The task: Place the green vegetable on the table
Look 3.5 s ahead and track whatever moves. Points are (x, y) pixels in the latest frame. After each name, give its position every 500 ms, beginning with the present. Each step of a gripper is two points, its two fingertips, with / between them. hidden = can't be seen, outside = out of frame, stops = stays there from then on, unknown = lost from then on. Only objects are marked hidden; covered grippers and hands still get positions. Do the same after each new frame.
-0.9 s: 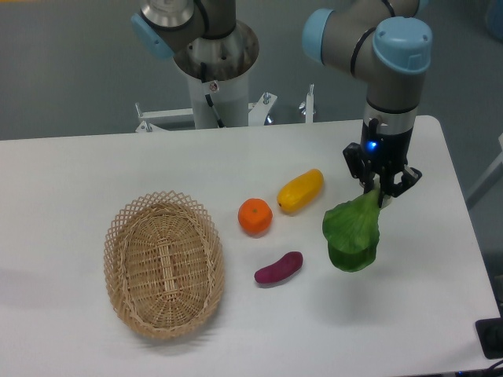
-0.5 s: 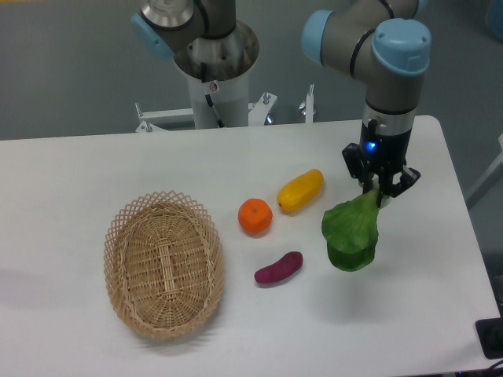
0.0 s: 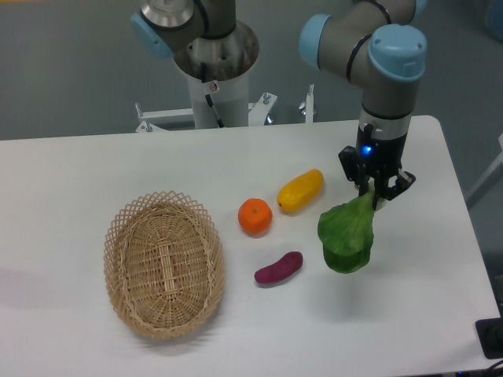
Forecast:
green leafy bok choy: (348, 233) (340, 251) (336, 285) (334, 297) (337, 299) stops
gripper: (376, 206)/(362, 198) (368, 222)/(353, 214) (362, 260)/(348, 253) (361, 272)/(347, 263) (370, 276)/(339, 257) (392, 275)/(352, 253) (409, 245)/(367, 221) (417, 223)/(376, 198)

